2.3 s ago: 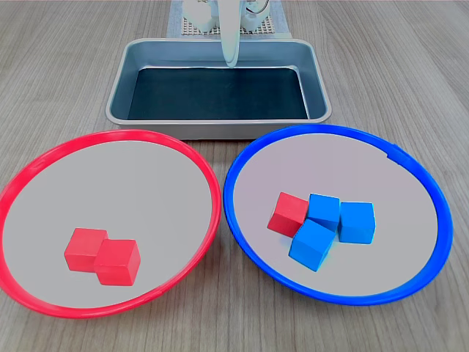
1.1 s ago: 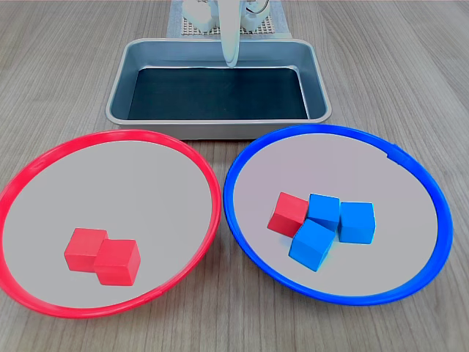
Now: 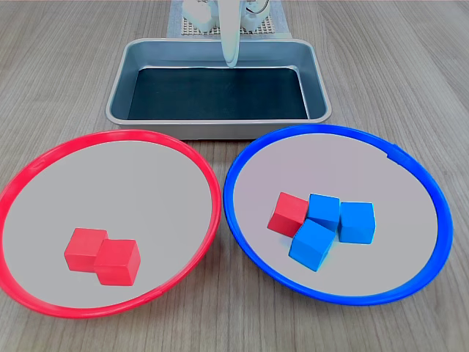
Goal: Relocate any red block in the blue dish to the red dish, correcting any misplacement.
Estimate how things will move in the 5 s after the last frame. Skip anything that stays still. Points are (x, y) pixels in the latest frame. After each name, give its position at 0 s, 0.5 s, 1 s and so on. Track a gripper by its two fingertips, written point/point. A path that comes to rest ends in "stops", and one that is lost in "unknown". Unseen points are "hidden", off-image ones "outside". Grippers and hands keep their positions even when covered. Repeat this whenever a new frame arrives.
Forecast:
white robot gripper: (229, 62)/(232, 66) (229, 62)/(232, 66) (233, 28)/(236, 34) (255, 94)/(261, 96) (282, 165)/(290, 157) (279, 202)/(293, 181) (261, 219)/(285, 190) (267, 229)/(292, 197) (269, 234)/(295, 200) (274, 238)/(296, 203) (266, 228)/(288, 195)

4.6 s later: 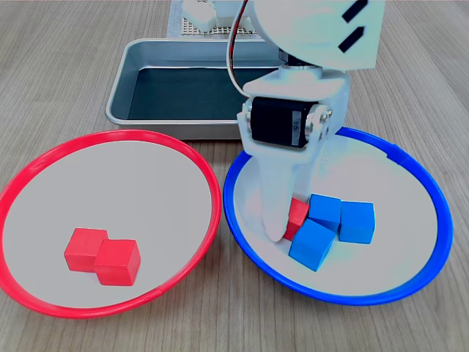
red block: (289, 218) (282, 206) (259, 162) (156, 148) (126, 181) (123, 210) (123, 218) stops
white robot gripper: (275, 238)/(297, 203) (263, 225)/(286, 193) (241, 181)/(266, 150) (133, 164)/(168, 135) (104, 197)/(138, 166) (103, 225)/(136, 191) (112, 208)/(143, 179) (133, 118)/(147, 120) outside outside (238, 36)/(241, 44)

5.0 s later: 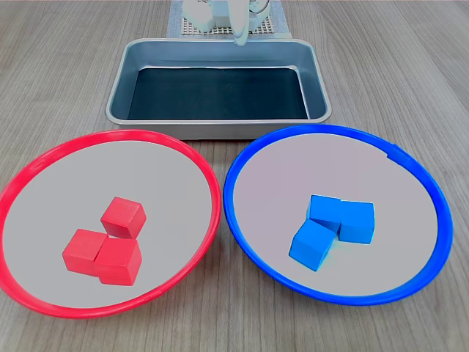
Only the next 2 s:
white robot gripper: (238, 36)/(241, 44) (238, 51)/(241, 57) (237, 63)/(240, 69) stops

